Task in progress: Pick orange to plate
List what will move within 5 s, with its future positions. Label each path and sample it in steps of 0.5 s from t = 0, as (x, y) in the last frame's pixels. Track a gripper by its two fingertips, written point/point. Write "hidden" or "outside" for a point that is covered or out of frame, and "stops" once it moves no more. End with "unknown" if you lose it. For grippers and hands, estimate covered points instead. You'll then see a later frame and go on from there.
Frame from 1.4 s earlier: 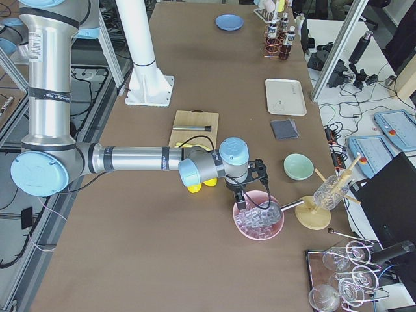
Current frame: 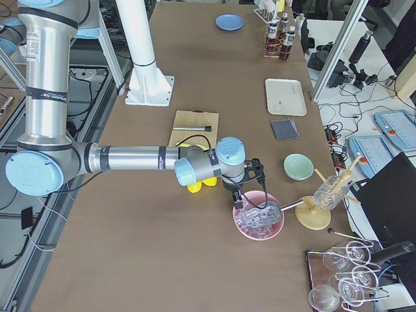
blue plate: (229, 22) (229, 22) (229, 22) (229, 22) (229, 22) (229, 22) (229, 22) (229, 22) (233, 25) (240, 28) (237, 46)
left gripper: (239, 209)/(238, 203) (234, 208)/(234, 202) (229, 208)/(229, 202) (225, 207)/(225, 201) (225, 202)/(224, 196) (225, 200)/(224, 195) (225, 199)/(224, 193) (224, 197)/(224, 191) (228, 192)/(227, 186) (233, 184)/(232, 178) (237, 177)/(235, 171)
right gripper: outside outside outside outside (232, 7)/(232, 5) (232, 12)/(232, 10) (231, 17)/(231, 14) (232, 18)/(232, 16) (235, 19)/(235, 17) (240, 21)/(240, 19) (235, 38)/(235, 36)

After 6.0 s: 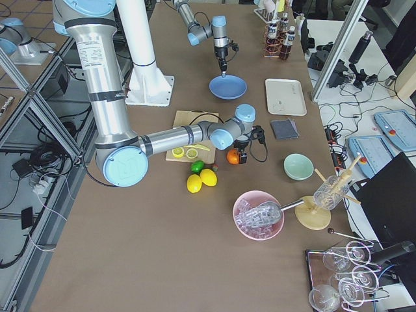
orange: (234, 156) (234, 155) (233, 147) (229, 118) (224, 90) (223, 90) stops
left gripper: (242, 163)/(240, 155) (240, 162)/(237, 153) (237, 152)/(234, 144) (231, 124)/(229, 116) (225, 95)/(225, 88) (223, 94)/(223, 87) (220, 93)/(220, 86) (232, 104)/(232, 97) (242, 129)/(242, 122) (235, 178)/(236, 172) (228, 204)/(228, 198)
right gripper: (224, 77)/(224, 75) (223, 78)/(222, 76) (225, 74)/(225, 71) (235, 58)/(235, 56) (245, 42)/(245, 40) (246, 42)/(246, 39) (247, 41)/(247, 39) (247, 30)/(247, 27) (248, 19)/(248, 16) outside outside

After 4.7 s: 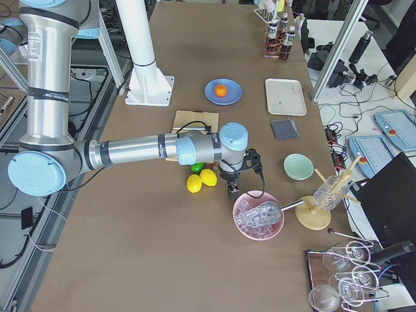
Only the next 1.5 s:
left gripper: (233, 200)/(234, 193) (224, 208)/(224, 201) (220, 210)/(220, 204) (218, 212)/(218, 205)

